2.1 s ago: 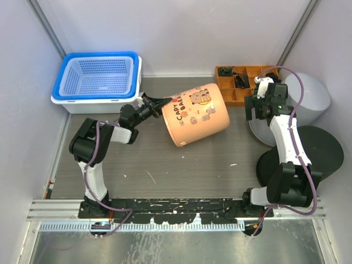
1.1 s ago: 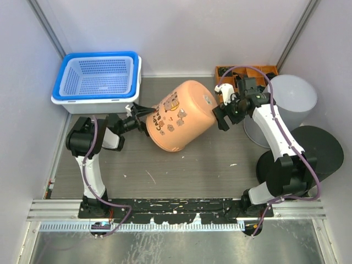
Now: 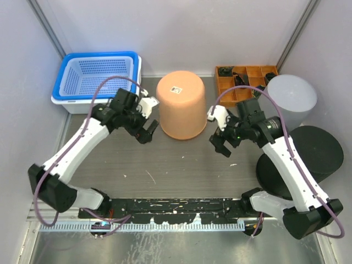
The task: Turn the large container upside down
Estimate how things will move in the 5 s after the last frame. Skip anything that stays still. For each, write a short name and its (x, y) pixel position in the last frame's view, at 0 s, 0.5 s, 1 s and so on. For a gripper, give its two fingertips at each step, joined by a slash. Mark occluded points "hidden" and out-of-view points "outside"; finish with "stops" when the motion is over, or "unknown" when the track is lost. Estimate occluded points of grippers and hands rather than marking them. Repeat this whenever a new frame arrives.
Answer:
orange cartoon bucket: (181, 105) (188, 102) (184, 73) (187, 71) stops
robot's left gripper: (137, 126)/(150, 139) (91, 67)/(111, 77) (110, 80)/(128, 80) (112, 86)/(129, 85) (115, 87)/(132, 85) (126, 84)/(142, 83) (124, 83)/(141, 82) (117, 82)/(135, 82) (116, 84)/(134, 85) (117, 88)/(134, 88) (117, 88)/(135, 90)
robot's right gripper: (215, 150)/(224, 132) (186, 157)/(190, 138) (191, 117)/(202, 104) (202, 131)/(212, 116) (219, 153)/(228, 137) stops

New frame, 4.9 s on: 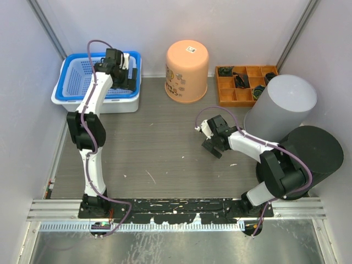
white perforated basket: (100, 77) (100, 77) (100, 77) (97, 76) (96, 76) (119, 60) (127, 84) (153, 136) (162, 148) stops
robot's left gripper: (118, 89)/(135, 90) (130, 89)/(133, 90) (123, 87)/(134, 90) (129, 90)/(130, 90) (121, 81)/(121, 81) (95, 54)/(96, 55) (113, 76)/(114, 76) (127, 113)/(127, 113) (143, 148)/(147, 169) (141, 171)/(143, 192) (144, 168)/(146, 190)
robot's right gripper: (219, 154)/(230, 139) (219, 154)/(230, 139) (219, 154)/(230, 139) (219, 154)/(230, 139) (220, 154)/(230, 139) (222, 145)/(233, 131) (231, 138)/(243, 126) (237, 139)/(250, 128) (237, 140)/(250, 128) (240, 140)/(252, 128) (241, 140)/(254, 128)

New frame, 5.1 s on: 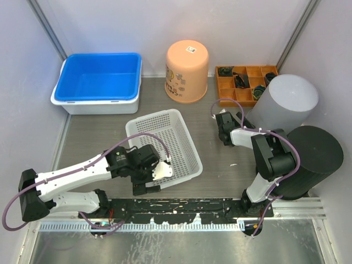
white perforated basket: (164, 150) (149, 139) (186, 160) (192, 156) (210, 159) (208, 154) (209, 162) (213, 161) (220, 155) (226, 149) (228, 147)
robot's left gripper: (144, 170)/(145, 192) (148, 178)/(148, 180) (163, 179)/(163, 181) (173, 135)/(173, 135) (177, 136)/(177, 135) (174, 128)/(173, 121) (164, 135)/(175, 134) (143, 87)/(160, 96) (84, 64)/(107, 75) (109, 86)/(122, 100) (115, 89)/(123, 102)
robot's right gripper: (241, 140)/(254, 128) (242, 140)/(254, 128) (244, 146)/(258, 134) (243, 96)/(265, 82) (235, 110)/(252, 96) (225, 114)/(240, 100) (209, 117)/(221, 102) (173, 164)/(170, 143) (186, 172)/(186, 153) (197, 155)/(201, 138) (199, 154)/(203, 136)

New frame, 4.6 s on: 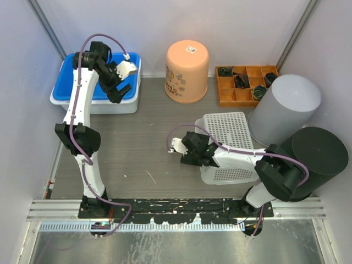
robot's left gripper: (110, 87)/(120, 102) (117, 94)/(125, 106) (119, 90)/(126, 99) (121, 92)/(124, 95) (120, 91)/(123, 95) (116, 90)/(125, 95) (117, 90)/(130, 94) (123, 75)/(142, 77) (124, 73)/(142, 77) (122, 76)/(138, 81) (129, 84)/(131, 85)

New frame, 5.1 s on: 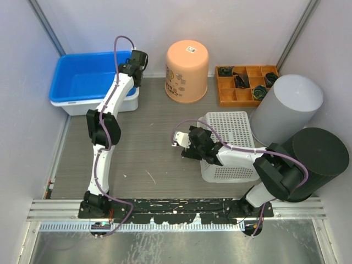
white perforated basket: (228, 147) (230, 145) (236, 136) (232, 136) (231, 137) (231, 137) (231, 137) (231, 140) (230, 144) stops
blue plastic tub: (93, 76) (95, 72) (90, 76) (115, 90) (131, 106) (146, 121) (158, 135) (152, 145) (149, 151) stops
black cylindrical bin: (305, 163) (305, 164) (305, 164) (307, 169) (307, 171) stops
robot's left gripper: (129, 84)/(131, 85) (119, 77)/(122, 78) (109, 57)/(112, 60) (116, 80)/(118, 83) (131, 95)/(132, 98) (147, 110)/(148, 112) (157, 148)/(157, 151) (140, 176)/(140, 176) (132, 124)/(136, 150) (104, 120)/(116, 145) (139, 173)/(132, 196)
robot's right gripper: (197, 150)/(203, 133) (199, 147)/(205, 130) (206, 131)/(218, 116) (216, 122)/(232, 112) (210, 130)/(225, 118) (210, 130)/(225, 118) (211, 129)/(225, 118) (212, 133)/(225, 120) (204, 137)/(212, 118) (196, 161)/(198, 141) (224, 152)/(239, 140)

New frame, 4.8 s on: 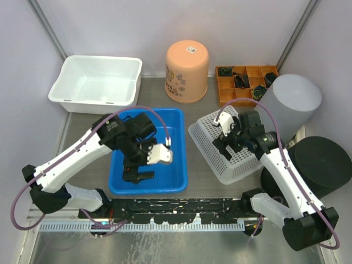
white perforated basket: (229, 145) (229, 145) (230, 145) (231, 144) (231, 143) (229, 140) (225, 136) stops
blue plastic tub: (149, 151) (149, 151) (150, 150) (163, 159) (178, 161) (176, 130) (172, 128) (170, 153) (168, 173) (163, 162) (166, 145)
robot's left gripper: (140, 160)/(137, 182) (126, 177)/(120, 200) (130, 185)/(128, 195) (134, 188)/(134, 190) (145, 184)/(144, 187) (151, 111)/(151, 113) (153, 106)/(153, 108) (150, 150)/(150, 153) (153, 147)/(153, 150) (153, 121)/(153, 122) (147, 97)/(148, 95)
robot's right gripper: (220, 151)/(232, 136) (232, 144)/(250, 135) (235, 144)/(253, 136) (236, 144)/(254, 137) (237, 144)/(255, 137) (236, 144)/(255, 137) (236, 144)/(255, 137) (236, 145)/(254, 138) stops

